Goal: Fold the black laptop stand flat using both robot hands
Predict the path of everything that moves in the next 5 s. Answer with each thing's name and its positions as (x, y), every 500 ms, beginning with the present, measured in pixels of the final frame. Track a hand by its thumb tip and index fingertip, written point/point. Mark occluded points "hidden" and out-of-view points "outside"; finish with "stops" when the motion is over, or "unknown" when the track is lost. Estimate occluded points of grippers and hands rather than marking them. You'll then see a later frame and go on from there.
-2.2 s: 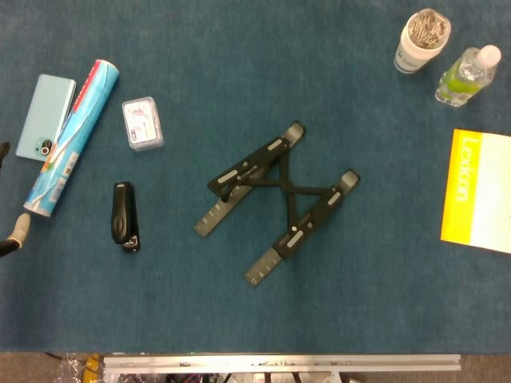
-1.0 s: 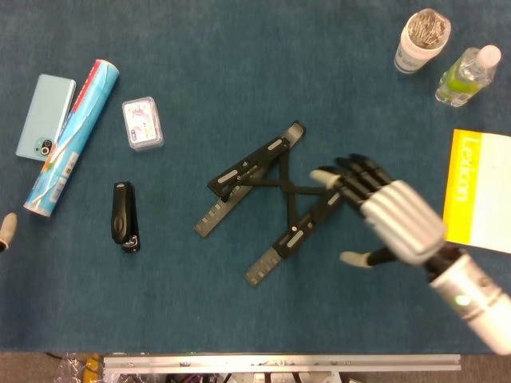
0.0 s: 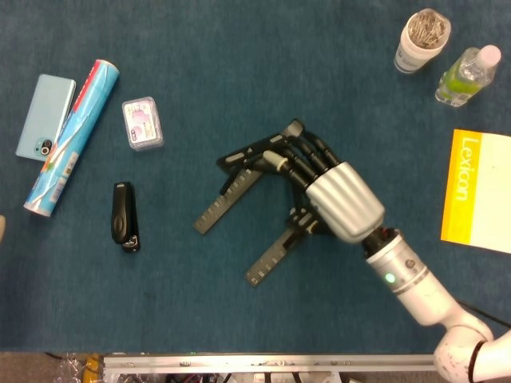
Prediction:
black folding laptop stand: (279, 193) (287, 185) (300, 181) (305, 181) stops
left robot hand: (2, 217)/(0, 147) (7, 217)/(0, 147) (10, 216)/(0, 146) (10, 215)/(0, 146) (12, 214)/(0, 145) (13, 214)/(0, 145) outside outside outside outside (2, 218)/(0, 148)
right robot hand: (291, 217)/(265, 154) (339, 183)/(323, 119) (366, 173)/(358, 108) (365, 180)/(359, 112) (335, 208)/(321, 137) (285, 228)/(260, 157) (236, 221)/(210, 154) (241, 202)/(221, 138) (258, 195)/(241, 130) (268, 213)/(247, 147) (306, 239)/(279, 175)

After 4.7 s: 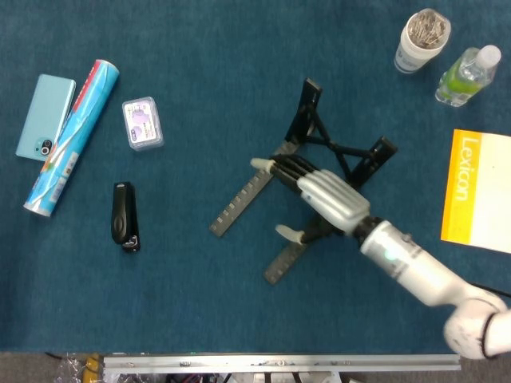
black folding laptop stand: (307, 179) (307, 179) (311, 179) (311, 179) (311, 179) (311, 179) (311, 179) (311, 179) (311, 179) (309, 180) (301, 188)
left robot hand: outside (2, 218)/(0, 148) (6, 215)/(0, 147) (0, 219)/(0, 149) outside outside outside outside (11, 220)/(0, 151) stops
right robot hand: (278, 228)/(252, 162) (324, 246)/(296, 184) (339, 239)/(314, 176) (287, 236)/(263, 173) (267, 208)/(247, 147) (275, 200)/(258, 137) (269, 221)/(244, 156) (315, 207)/(292, 132) (378, 199)/(365, 120) (379, 222)/(368, 128) (366, 244)/(346, 151)

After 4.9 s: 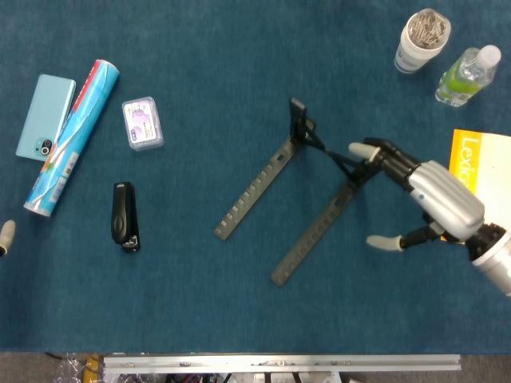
black folding laptop stand: (303, 185) (293, 200) (292, 201) (291, 202) (291, 202) (286, 199) (273, 192) (267, 188) stops
left robot hand: (11, 222)/(0, 152) (10, 215)/(0, 146) (43, 212)/(45, 142) (74, 211)/(89, 142) (73, 217)/(89, 148) (76, 220)/(97, 154) (113, 219)/(147, 159) (162, 213)/(207, 160) (197, 201)/(245, 153) (204, 187)/(249, 139) (204, 182)/(245, 133)
right robot hand: (368, 240)/(350, 147) (358, 262)/(330, 169) (370, 246)/(329, 176) (379, 231)/(328, 179) (366, 218)/(316, 167) (348, 205)/(297, 153) (328, 188)/(279, 136) (330, 192)/(284, 137) (340, 203)/(291, 152) (326, 211)/(273, 165) (311, 213)/(259, 171)

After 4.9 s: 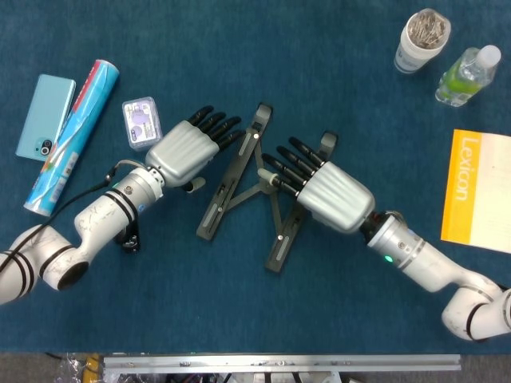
black folding laptop stand: (267, 188) (266, 187) (263, 186) (258, 189) (255, 192) stops
left robot hand: (204, 181)/(244, 132) (206, 186)/(247, 137) (209, 191)/(249, 142) (211, 199)/(249, 147) (215, 207)/(248, 150) (214, 205)/(248, 148) (183, 179)/(214, 118) (114, 165)/(121, 92) (76, 169)/(69, 92) (68, 168)/(56, 90) (68, 168)/(55, 90)
right robot hand: (312, 214)/(259, 172) (307, 210)/(255, 166) (300, 207)/(248, 163) (288, 206)/(235, 163) (282, 206)/(230, 163) (283, 207)/(228, 161) (304, 220)/(245, 168) (304, 232)/(239, 188) (291, 230)/(221, 197) (280, 226)/(211, 193) (273, 223)/(205, 187)

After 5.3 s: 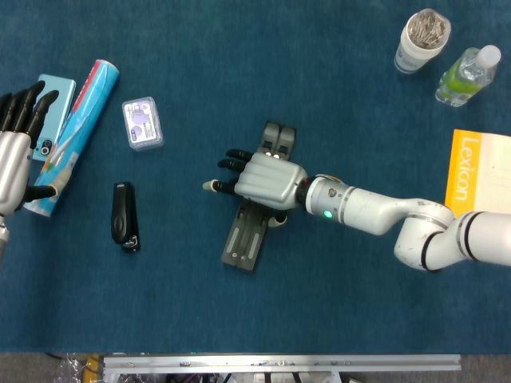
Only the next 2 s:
left robot hand: (69, 169)/(57, 93) (73, 171)/(63, 93) (57, 166)/(47, 89) (34, 180)/(21, 105) (33, 194)/(16, 119)
right robot hand: (270, 223)/(204, 186) (268, 225)/(206, 191) (299, 191)/(246, 140) (422, 166)/(402, 94) (505, 180)/(507, 103)

